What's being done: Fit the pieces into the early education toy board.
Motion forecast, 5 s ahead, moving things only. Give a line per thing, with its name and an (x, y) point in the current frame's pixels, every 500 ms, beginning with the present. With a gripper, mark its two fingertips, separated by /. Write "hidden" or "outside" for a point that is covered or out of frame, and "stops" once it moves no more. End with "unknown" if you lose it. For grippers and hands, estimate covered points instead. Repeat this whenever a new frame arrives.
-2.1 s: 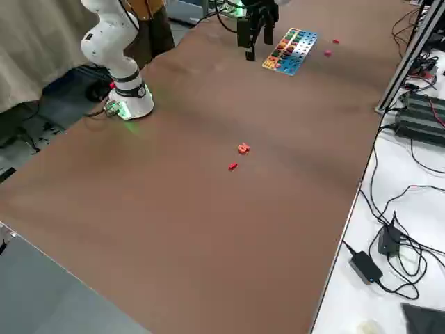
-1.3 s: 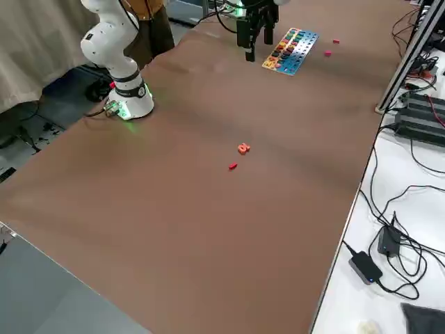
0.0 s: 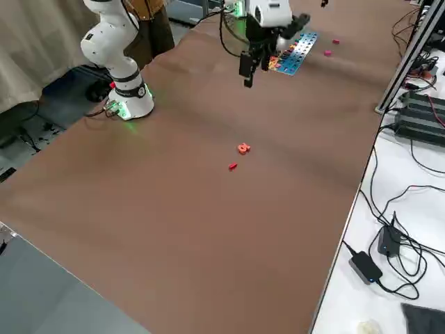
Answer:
blue number puzzle board: (291, 52) (291, 52) (291, 52) (291, 52) (290, 52) (287, 56) (284, 60) (280, 67) (276, 75) (271, 82) (266, 89)
left gripper: (248, 87)/(265, 70) (247, 108)/(259, 95) (246, 129)/(253, 120) (244, 147)/(248, 141) (242, 154)/(247, 146) (241, 154)/(247, 146) (241, 153)/(247, 146) (241, 152)/(246, 146) (241, 152)/(246, 146) stops
right gripper: (322, 7)/(324, 6) (318, 14)/(320, 13) (313, 20)/(316, 20) (310, 27)/(312, 26) (307, 32)/(309, 31) (304, 35)/(306, 35) (300, 39)/(302, 38) (297, 45)/(299, 44) (294, 52)/(297, 51) (292, 57)/(294, 56) (289, 63)/(291, 62)

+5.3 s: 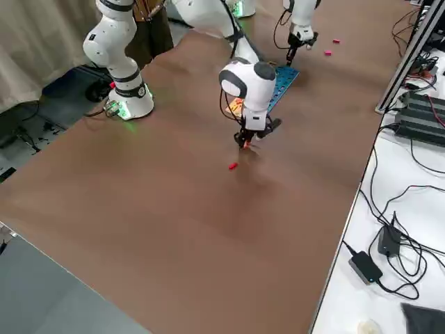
orange number piece: (245, 144) (248, 130) (251, 116) (254, 102) (252, 103) (250, 104) (248, 104) stops
left gripper: (242, 148)/(247, 142) (246, 134)/(250, 128) (250, 120)/(253, 114) (254, 106)/(257, 100) (252, 106)/(254, 101) (250, 107)/(252, 102) stops
right gripper: (287, 66)/(290, 65) (300, 62)/(303, 61) (314, 57)/(316, 56) (327, 53)/(330, 51) stops

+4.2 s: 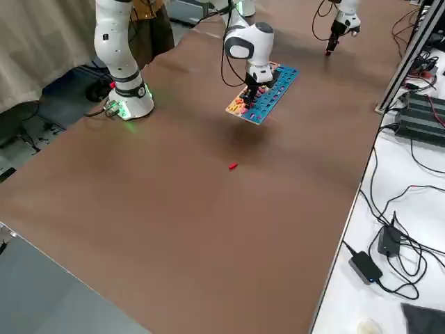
pink piece: (327, 53) (327, 53) (321, 54) (304, 56) (288, 58) (280, 59) (271, 61) stops
left gripper: (248, 109)/(250, 103) (247, 109)/(250, 103) (247, 108)/(250, 102) (247, 106)/(250, 100) (247, 103)/(250, 97) (240, 121)/(243, 116) (233, 140)/(236, 134) (228, 152)/(231, 146) (223, 164)/(227, 158) (225, 168)/(229, 162) (227, 169)/(231, 163)
right gripper: (327, 56)/(329, 54) (327, 56)/(329, 54) (320, 56)/(322, 54) (304, 58)/(306, 56) (287, 59)/(289, 58) (279, 61)/(281, 59) (270, 62)/(273, 61) stops

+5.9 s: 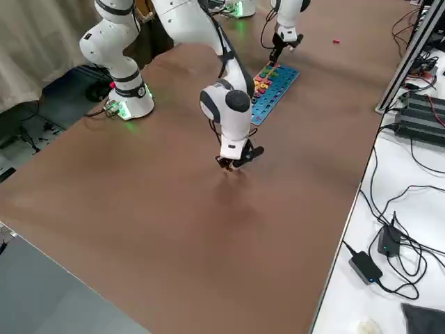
left gripper: (229, 170)/(232, 165) (230, 170)/(232, 165) (230, 170)/(232, 165) (232, 169)/(233, 164) (238, 159)/(240, 155) (245, 150)/(246, 146) (248, 141)/(250, 138) (249, 132)/(250, 129) (249, 122)/(251, 120) (249, 117)/(251, 114) (249, 117)/(250, 114)
right gripper: (271, 65)/(273, 63) (271, 65)/(273, 63) (271, 65)/(273, 63) (271, 65)/(273, 63) (271, 65)/(274, 63) (271, 65)/(274, 63) (273, 64)/(276, 62) (279, 61)/(281, 59) (284, 58)/(287, 56) (299, 50)/(302, 47) (328, 34)/(331, 32)

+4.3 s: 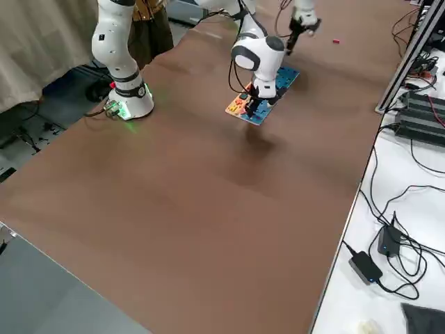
right gripper: (287, 56)/(290, 54) (316, 40)/(319, 38) (330, 36)/(333, 34) (333, 39)/(335, 37) (335, 42)/(337, 40) (335, 44)/(337, 41) (334, 44)/(337, 41) (333, 44)/(336, 42) (334, 43)/(336, 41) stops

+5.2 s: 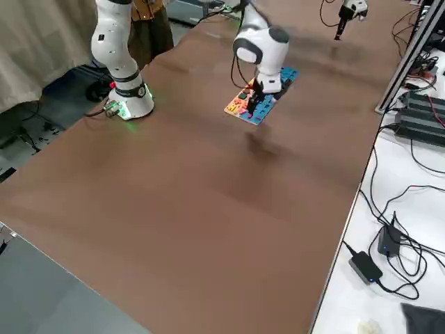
small crimson piece: (338, 38) (319, 45) (300, 51) (287, 57) (283, 62) (282, 64) (280, 66) stops
left gripper: (250, 114)/(253, 109) (250, 94)/(259, 85) (250, 73)/(265, 61) (250, 65)/(270, 50) (251, 69)/(272, 54) (249, 66)/(270, 50) (247, 62)/(268, 47) (249, 60)/(270, 45) (254, 59)/(274, 44) (259, 57)/(279, 42) (263, 55)/(282, 40)
right gripper: (336, 40)/(338, 38) (317, 46)/(319, 45) (298, 53)/(300, 51) (285, 59)/(287, 57) (281, 63)/(284, 62) (280, 66)/(283, 64) (279, 68)/(281, 66) stops

